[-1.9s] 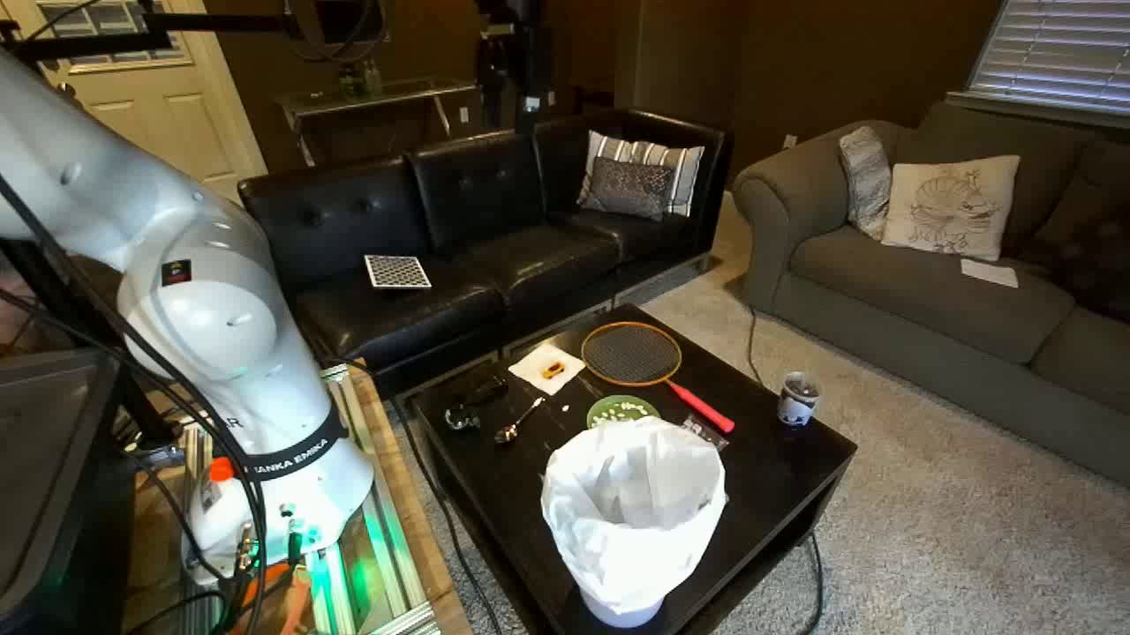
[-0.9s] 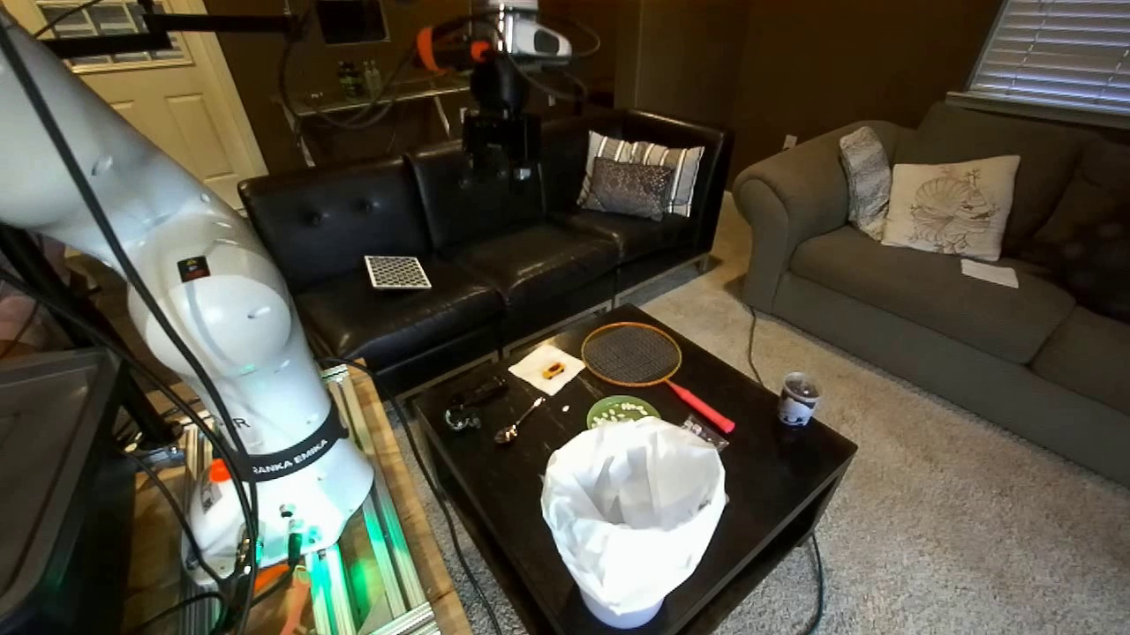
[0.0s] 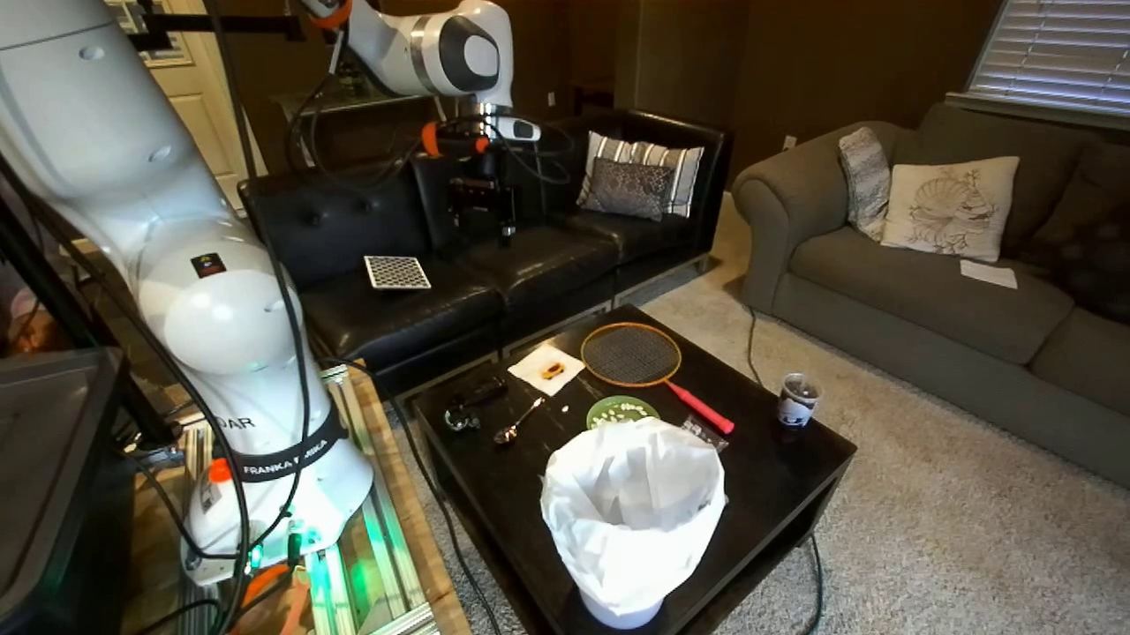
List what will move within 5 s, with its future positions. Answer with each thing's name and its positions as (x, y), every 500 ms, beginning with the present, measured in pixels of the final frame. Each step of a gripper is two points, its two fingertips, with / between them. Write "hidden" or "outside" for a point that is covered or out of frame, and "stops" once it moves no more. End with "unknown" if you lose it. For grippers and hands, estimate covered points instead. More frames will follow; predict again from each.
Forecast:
gripper: (507, 247)/(470, 240) (514, 275)/(476, 269) (526, 304)/(489, 301) (528, 306)/(491, 303) (535, 330)/(501, 326) (550, 354)/(517, 349) (551, 356)/(519, 350) (558, 379)/(527, 372) (564, 387)/(533, 379) (568, 396)/(539, 387) (574, 401)/(545, 392)

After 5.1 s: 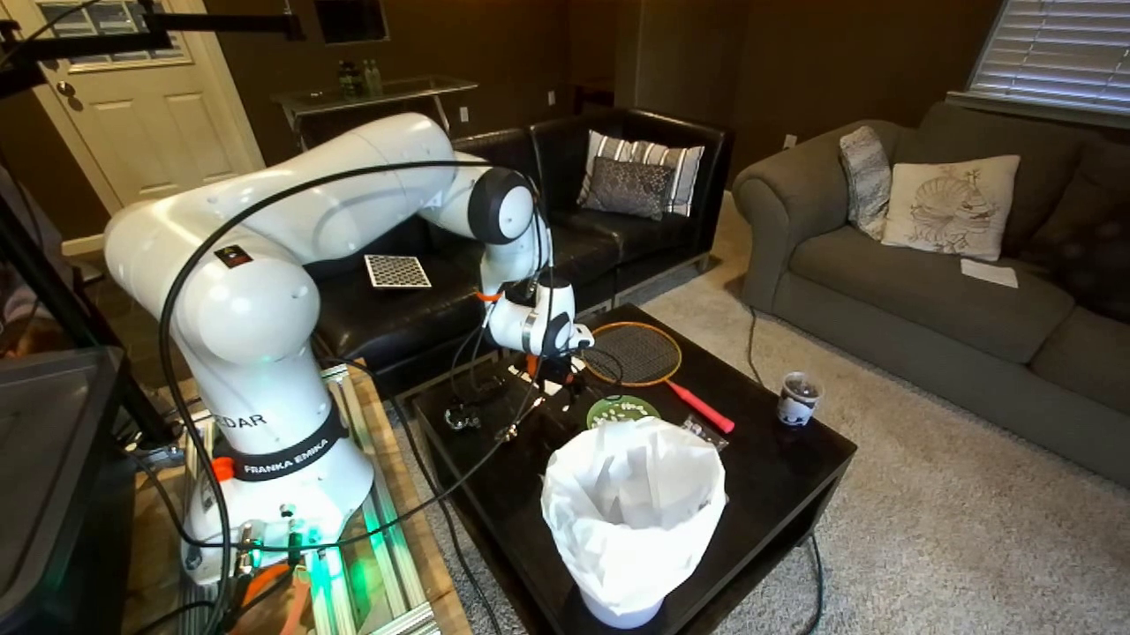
gripper: (574, 402)/(545, 392) (580, 405)/(551, 395) (579, 408)/(552, 399) (575, 410)/(560, 404) (575, 410)/(562, 405) (574, 410)/(562, 406) (570, 409)/(563, 406) (569, 407)/(565, 406) (568, 406)/(566, 405) (561, 403)/(560, 403) (545, 405)/(543, 404)

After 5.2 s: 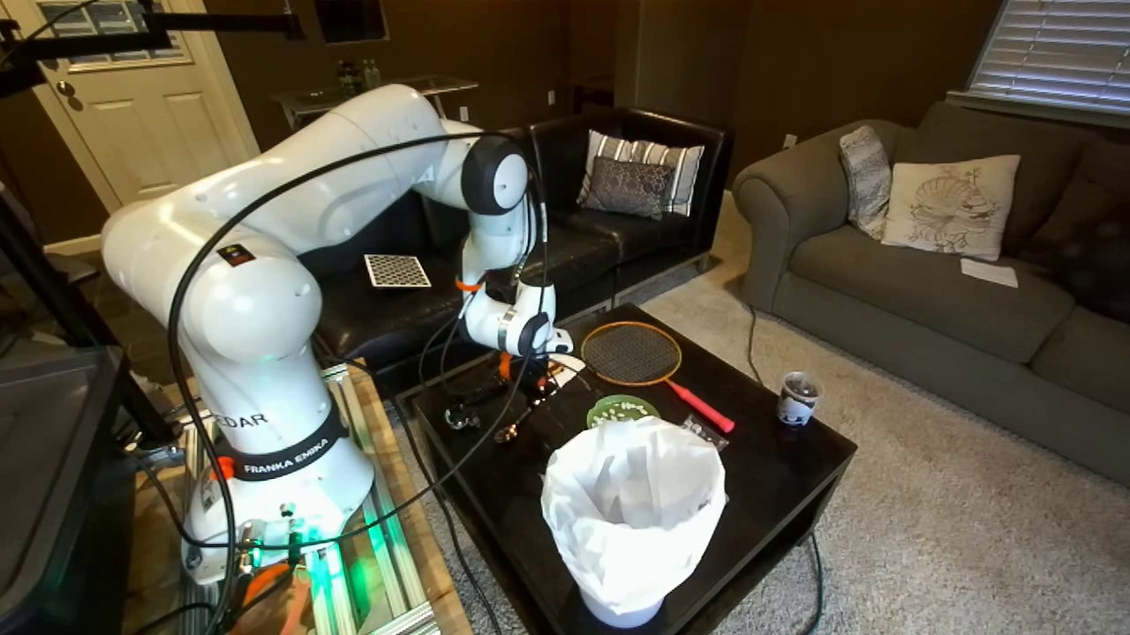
gripper: (535, 407)/(533, 406) (518, 414)/(517, 413) (511, 418)/(510, 418) (509, 423)/(508, 422) (507, 430)/(506, 429) (507, 429)/(505, 428) (508, 432)/(505, 429) stops

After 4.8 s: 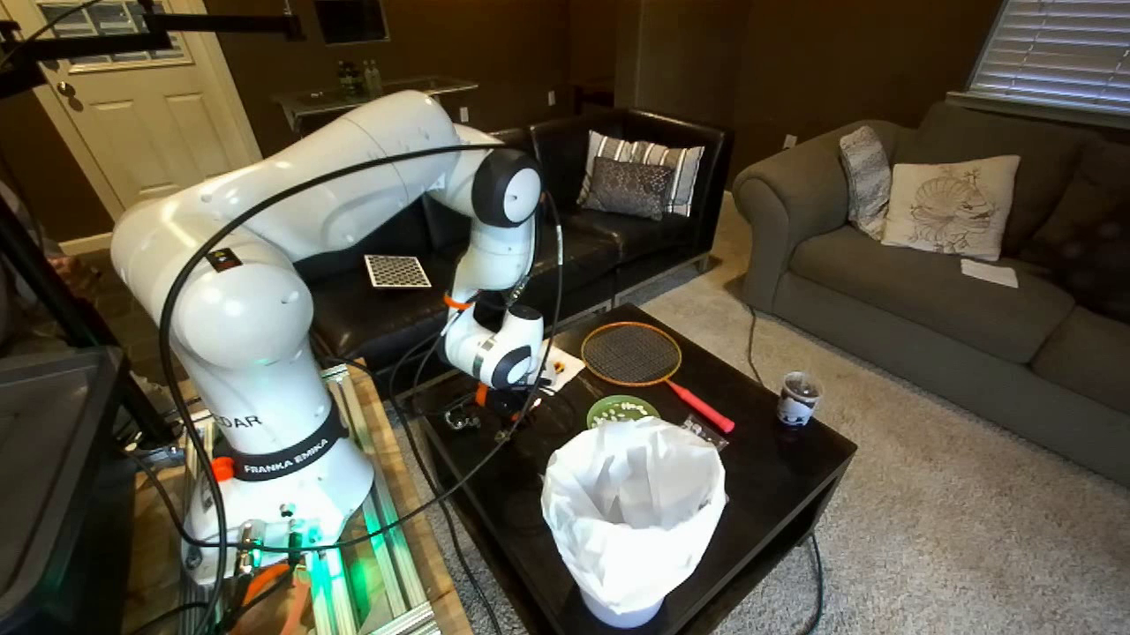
gripper: (514, 435)/(506, 430) (513, 435)/(507, 431) (512, 433)/(508, 431) (511, 429)/(511, 429) (515, 431)/(504, 423) (524, 438)/(504, 424) (530, 449)/(506, 431) (530, 452)/(505, 433) (530, 453)/(506, 433) (532, 447)/(508, 428) (534, 443)/(510, 424)

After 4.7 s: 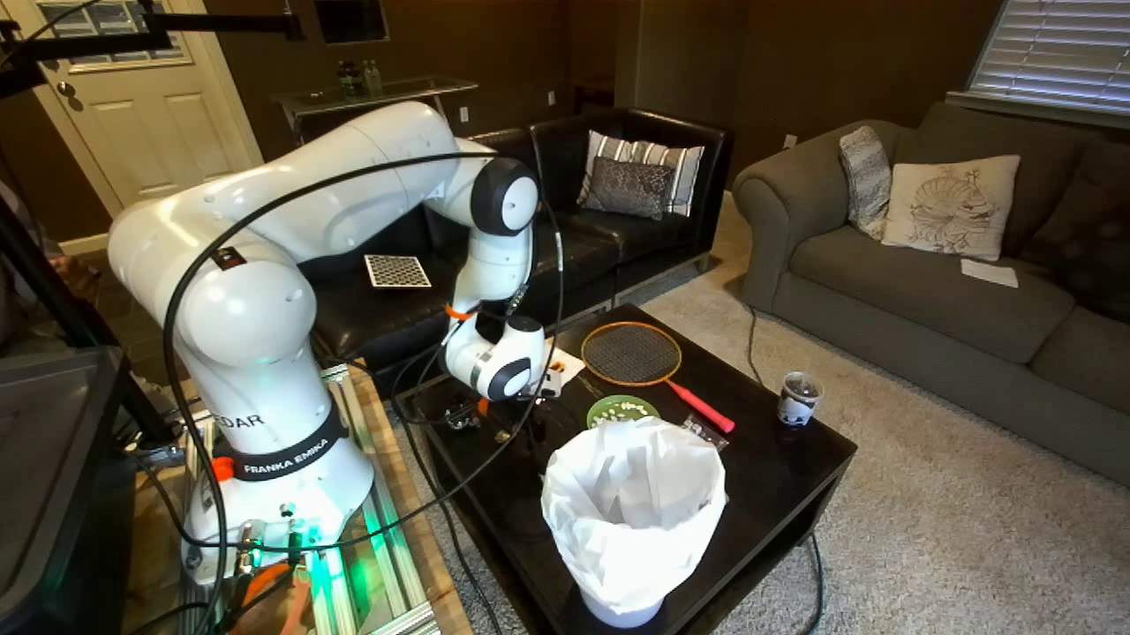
gripper: (532, 447)/(508, 427) (536, 443)/(511, 424) (535, 441)/(510, 423) (533, 442)/(510, 423) (534, 447)/(512, 427) (532, 457)/(510, 436) (532, 463)/(511, 442) (535, 446)/(513, 426) (536, 426)/(513, 408) stops

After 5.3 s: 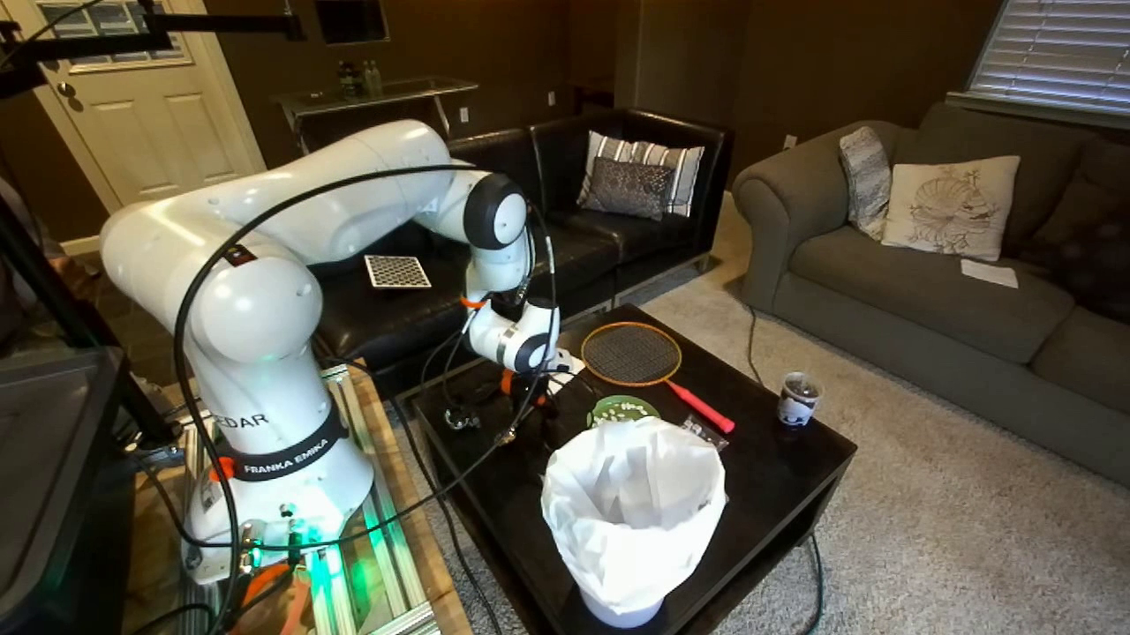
metal spoon: (519, 422) (519, 422) (520, 422) (523, 425) (526, 424) (538, 417) stops
small white food piece: (505, 434) (505, 434) (507, 434) (512, 437) (516, 436) (530, 427) (539, 428) (540, 430) (534, 432) stops
gripper: (545, 426)/(519, 412) (544, 423)/(525, 414) (536, 418)/(532, 416) (536, 418)/(533, 416) (539, 413)/(536, 412) (551, 399)/(548, 398) (557, 398)/(554, 397) (559, 398)/(556, 397) (553, 407)/(550, 406) (554, 410)/(545, 408) (563, 410)/(539, 403)

